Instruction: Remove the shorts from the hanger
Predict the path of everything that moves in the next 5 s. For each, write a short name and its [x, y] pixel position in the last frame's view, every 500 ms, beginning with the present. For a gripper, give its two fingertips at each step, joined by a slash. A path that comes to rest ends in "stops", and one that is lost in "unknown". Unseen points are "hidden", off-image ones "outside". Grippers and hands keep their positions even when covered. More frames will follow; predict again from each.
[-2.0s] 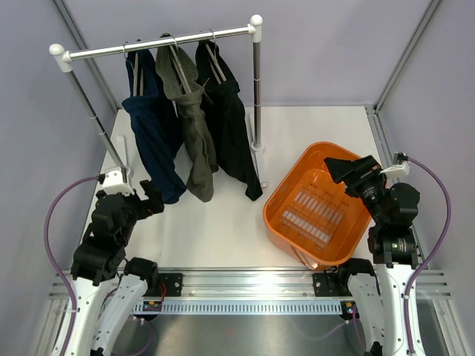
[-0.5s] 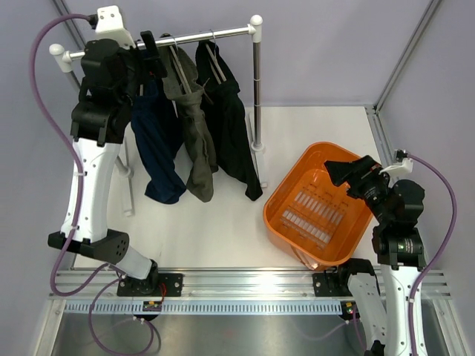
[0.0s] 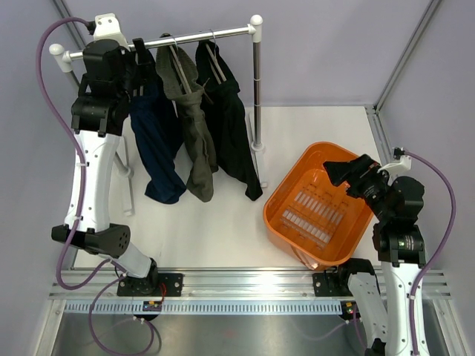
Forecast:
navy blue shorts: [154, 130] [154, 130] [157, 124] [154, 111] [148, 114] [153, 138] [160, 168] [181, 193] [202, 218] [208, 225] [208, 224]
olive green shorts: [189, 119] [189, 119] [189, 119] [189, 118] [189, 121] [189, 124] [189, 125] [200, 129] [205, 124] stops
grey hanger: [137, 80] [137, 80] hidden hidden [131, 77] [138, 101] [152, 136] [193, 177] [216, 208] [221, 214] [223, 209]
robot's left gripper: [117, 71]/[146, 65] [129, 76]/[145, 73] [137, 84]/[148, 83] [143, 86]/[144, 86] [131, 88]/[132, 88] [141, 114]/[142, 113] [149, 153]/[150, 153] [193, 196]/[194, 196] [214, 226]/[214, 227] [212, 225]/[212, 226] [209, 225]/[210, 226]
robot's right gripper: [326, 163]/[343, 171] [322, 162]/[338, 171] [320, 162]/[336, 171] [317, 164]/[333, 171] [317, 166]/[333, 172] [315, 168]/[332, 173] [313, 171]/[329, 174] [288, 184]/[304, 181] [247, 200]/[266, 191] [243, 196]/[259, 191] [259, 182]/[259, 182]

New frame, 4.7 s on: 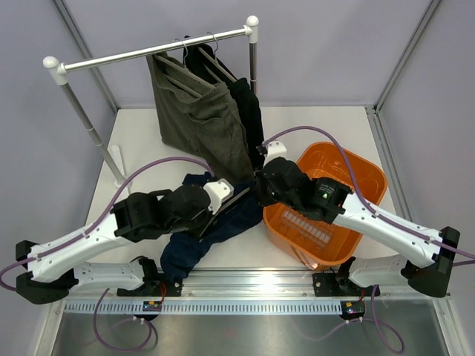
navy blue shorts: [208, 225] [209, 224] [205, 225] [197, 228] [192, 233] [189, 237] [207, 225] [317, 156] [378, 151] [331, 191] [318, 206]
grey hanger: [221, 211] [224, 207] [221, 198] [210, 185] [191, 166] [165, 143] [142, 130] [163, 153] [165, 169] [163, 173] [154, 159]
robot's left gripper: [211, 225]/[211, 225] [211, 224]/[212, 225] [206, 215]/[207, 215] [195, 200]/[196, 201] [189, 185]/[190, 186] [161, 158]/[162, 158] [152, 144]/[153, 144] [162, 164]/[163, 164] [167, 178]/[168, 178] [165, 178]/[165, 178] [163, 171]/[164, 171]
robot's right gripper: [252, 191]/[255, 190] [271, 173]/[271, 173] [259, 196]/[259, 196] [219, 246]/[219, 246] [186, 293]/[186, 293] [191, 296]/[191, 296] [227, 196]/[227, 196] [414, 72]/[414, 72] [431, 68]/[431, 68] [350, 122]/[350, 122] [317, 178]/[317, 178]

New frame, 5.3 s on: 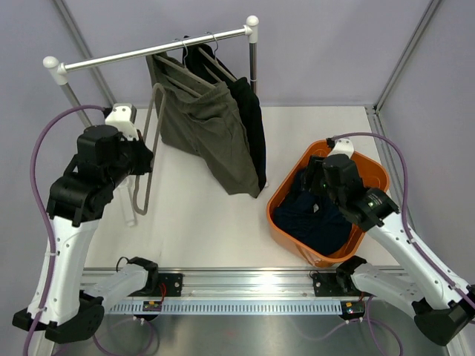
grey hanger: [148, 148] [140, 114] [126, 84] [127, 77] [129, 81] [129, 85] [128, 91] stops
robot's left gripper: [151, 153]/[152, 153] [141, 116]/[142, 116] [129, 90]/[130, 90] [129, 82]/[129, 82] [132, 87]/[133, 87] [129, 90]/[131, 89] [122, 88]/[128, 86] [113, 96]/[132, 91] [125, 81]/[148, 77] [183, 73]/[207, 70] [179, 58]/[200, 52]
robot's right gripper: [303, 176]/[320, 178] [298, 176]/[318, 176] [298, 172]/[318, 172] [296, 172]/[316, 172] [294, 173]/[313, 172] [294, 173]/[313, 172] [294, 174]/[313, 173] [295, 175]/[314, 174] [295, 176]/[314, 176] [301, 181]/[321, 180] [306, 184]/[326, 184]

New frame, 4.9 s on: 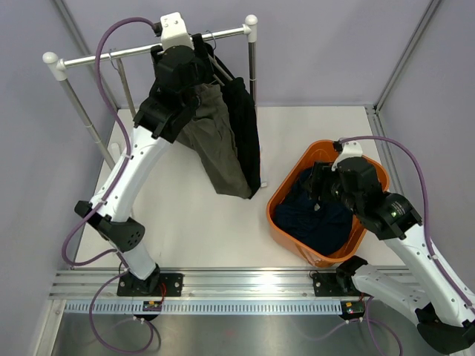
olive green shorts: [200, 122] [200, 122] [197, 122] [195, 125] [194, 126] [192, 124] [186, 122] [185, 127] [182, 125] [186, 108] [180, 103]
robot's left gripper: [176, 60]/[199, 54] [179, 63]/[197, 56] [176, 63]/[191, 58] [170, 68]/[188, 64] [163, 75]/[184, 70] [166, 76]/[186, 71] [177, 73]/[185, 71] [166, 77]/[175, 76] [167, 83]/[177, 82] [177, 91]/[177, 91] [165, 88]/[166, 88]

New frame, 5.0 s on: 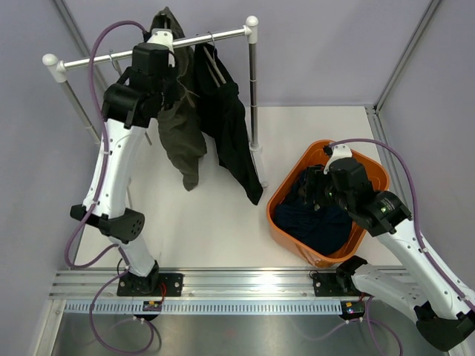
olive green shorts: [180, 102] [179, 122] [177, 160] [187, 199] [196, 216] [199, 218] [201, 216] [200, 217] [199, 217] [194, 220] [194, 221]
grey hanger: hidden [177, 98] [179, 137] [188, 183] [199, 205] [202, 206] [208, 202] [206, 198] [205, 194] [199, 193] [204, 191]
robot's left gripper: [166, 89]/[167, 89] [169, 107]/[170, 107] [171, 150]/[172, 150] [183, 205]/[184, 205] [198, 226]/[199, 226] [197, 226]/[197, 226] [198, 224]/[199, 224] [203, 226]/[203, 226] [196, 218]/[197, 218] [182, 212]/[183, 212] [187, 209]/[187, 209]
robot's right gripper: [300, 191]/[320, 189] [300, 189]/[319, 188] [294, 189]/[312, 187] [255, 193]/[273, 185] [230, 179]/[250, 171] [243, 176]/[245, 176] [254, 162]/[254, 162] [252, 157]/[252, 157] [254, 166]/[254, 166] [246, 173]/[246, 173] [254, 168]/[254, 168]

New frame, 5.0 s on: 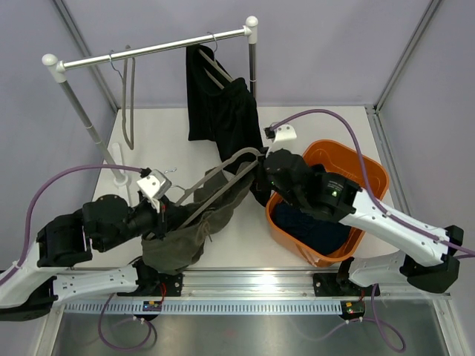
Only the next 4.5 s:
olive green shorts: [194, 221] [190, 233] [233, 222] [332, 183] [345, 186] [325, 204] [318, 211] stops
grey hanger: [204, 191] [183, 158] [168, 139] [169, 147] [179, 151] [189, 153] [181, 151] [179, 150] [163, 163] [168, 151]
robot's left gripper: [187, 208]/[188, 209] [181, 183]/[182, 183] [175, 157]/[176, 157] [176, 169]/[176, 170] [182, 173]/[182, 173] [191, 174]/[191, 175] [186, 174]/[186, 175] [171, 165]/[172, 166] [171, 180]/[172, 180] [170, 176]/[171, 177]
robot's right gripper: [255, 168]/[255, 168] [258, 175]/[258, 175] [218, 223]/[218, 223] [403, 102]/[403, 102] [369, 122]/[369, 122] [329, 149]/[329, 149] [309, 193]/[310, 193] [297, 182]/[310, 184] [297, 186]/[310, 187] [295, 189]/[309, 191]

